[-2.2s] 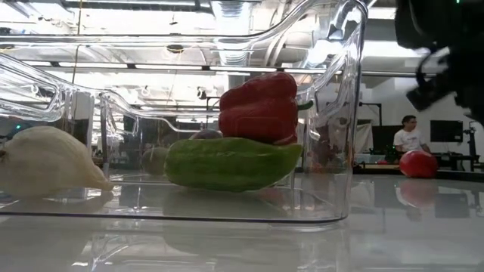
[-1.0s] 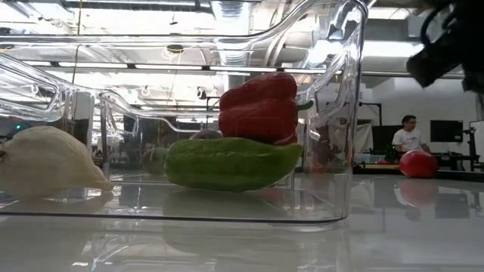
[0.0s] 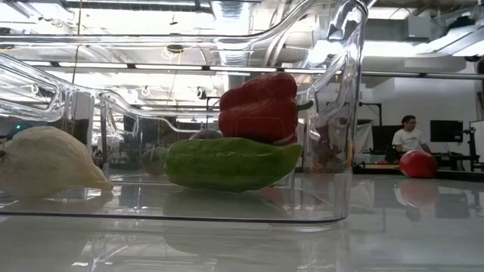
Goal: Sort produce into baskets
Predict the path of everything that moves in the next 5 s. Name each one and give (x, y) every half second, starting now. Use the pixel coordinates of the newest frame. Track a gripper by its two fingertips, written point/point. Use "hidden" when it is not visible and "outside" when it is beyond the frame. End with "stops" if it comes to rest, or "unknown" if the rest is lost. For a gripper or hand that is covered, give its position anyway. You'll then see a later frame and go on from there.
yellow-orange fruit: hidden hidden hidden (380, 42) (314, 35) (278, 47) hidden hidden hidden hidden hidden
robot's right gripper: outside outside outside (386, 44)/(365, 70) (309, 16)/(299, 49) (262, 57)/(264, 74) (303, 87)/(306, 97) (462, 127)/(457, 120) outside outside outside

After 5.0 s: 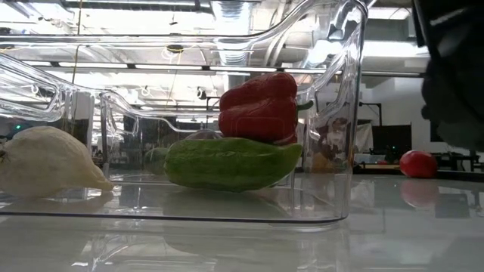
yellow lemon: hidden (458, 162) (439, 170) (441, 170) (440, 170) (407, 146) (327, 85) (261, 86) (294, 128) (321, 161) (321, 161)
robot's left gripper: outside outside outside outside outside outside outside outside outside outside (188, 54)/(195, 52)
robot's right gripper: outside (425, 114)/(412, 110) (407, 128)/(387, 118) (418, 138)/(415, 130) (422, 163)/(441, 156) (429, 168)/(438, 163) (328, 77)/(336, 87) (268, 39)/(276, 62) (297, 75)/(306, 84) (302, 137)/(311, 137) (290, 125)/(300, 127)

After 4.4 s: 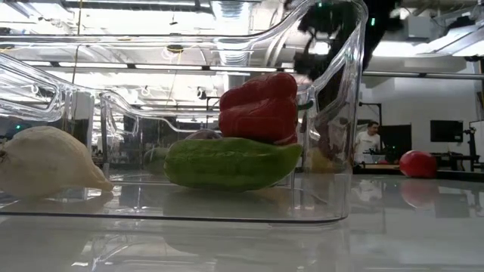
dark red chili pepper: hidden hidden hidden hidden hidden hidden hidden hidden hidden (204, 80) (192, 49)
robot's left gripper: outside (181, 23)/(190, 16) (202, 99)/(209, 88) (215, 133)/(220, 127) (214, 144)/(220, 143) (213, 156)/(218, 158) (212, 164)/(216, 167) (214, 165)/(215, 166) (213, 146)/(213, 146) (212, 95)/(212, 91) (192, 44)/(180, 29)
robot's right gripper: (307, 130)/(315, 130) (289, 134)/(301, 136) (295, 65)/(303, 73) (312, 50)/(315, 61) (312, 52)/(314, 64) (311, 56)/(314, 68) (311, 56)/(314, 68) (311, 56)/(314, 68) (312, 58)/(314, 70) (318, 55)/(319, 67) (321, 49)/(322, 62)

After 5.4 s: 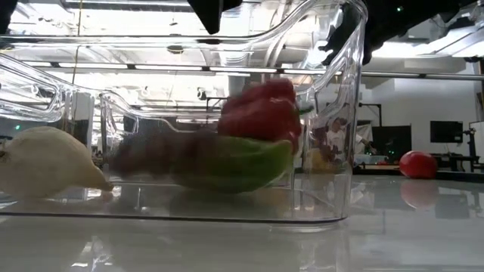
dark red chili pepper: (174, 156) (140, 169) stops
large red bell pepper: hidden hidden hidden hidden hidden hidden hidden (268, 44) (255, 49) (258, 90) (278, 104)
red bell pepper with green stem: (261, 118) (262, 155) (262, 155) (262, 155) (262, 155) (262, 155) (262, 155) (262, 155) (260, 155) (256, 158) (256, 158)
green cucumber: (227, 165) (212, 163) (212, 163) (212, 163) (212, 163) (212, 163) (212, 163) (212, 163) (212, 163) (211, 161) (206, 159)
white onion: (47, 162) (17, 162) stops
robot's left gripper: (204, 49)/(184, 30) (238, 58)/(214, 44) (244, 52)/(230, 46) outside (189, 1)/outside (183, 4)/outside (183, 4)/outside outside outside outside outside
robot's right gripper: (321, 48)/(322, 63) (324, 57)/(326, 69) (307, 89)/(315, 94) (267, 125)/(276, 125) (257, 141)/(262, 137) (260, 168)/(263, 164) (267, 132)/(271, 128) (263, 14)/(251, 46) (248, 16)/(240, 63) (279, 3)/(272, 43) (304, 100)/(311, 102)

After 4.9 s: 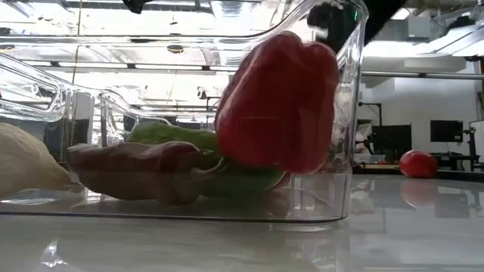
robot's left gripper: outside outside outside outside (170, 10)/(166, 2) (167, 18)/(163, 10) (167, 19)/(162, 11) (167, 18)/(162, 11) (166, 21)/(161, 15) (166, 21)/(161, 15) (164, 18)/(159, 11)
robot's right gripper: (302, 83)/(309, 87) (323, 132)/(335, 129) (294, 126)/(306, 131) (265, 135)/(274, 137) (275, 151)/(278, 154) (280, 143)/(281, 146) (312, 141)/(296, 139) (320, 150)/(292, 144) (317, 169)/(290, 164) (302, 142)/(287, 135) (258, 59)/(249, 66)

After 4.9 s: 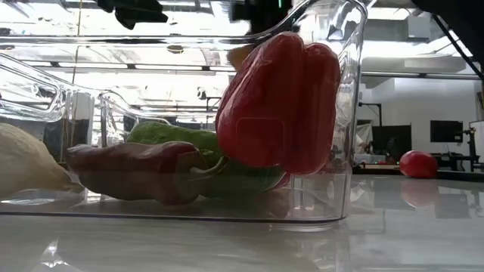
large red bell pepper: (279, 104) (279, 104) (283, 91) (283, 96) (282, 102) (282, 102) (282, 102) (283, 101) (283, 101) (283, 100) (284, 105)
brown potato: (253, 60) hidden (173, 94) (173, 104) (172, 111) (172, 111) (173, 113) (173, 115) (174, 118) (174, 118) (170, 116)
orange-red bell pepper: hidden hidden hidden hidden hidden hidden hidden hidden hidden (249, 52) (268, 64)
green cucumber: (206, 159) (206, 159) (200, 162) (197, 163) stops
robot's left gripper: (166, 21)/(161, 14) (155, 1)/outside (159, 1)/outside outside outside outside outside stops
robot's right gripper: (267, 83)/(259, 80) outside/(243, 5) outside/(258, 31) (286, 56)/(280, 66) (254, 104)/(258, 106) (244, 126)/(244, 132) (253, 146)/(253, 148) (257, 148)/(257, 148) (253, 111)/(253, 113) (274, 31)/(258, 59) (270, 7)/(253, 51)

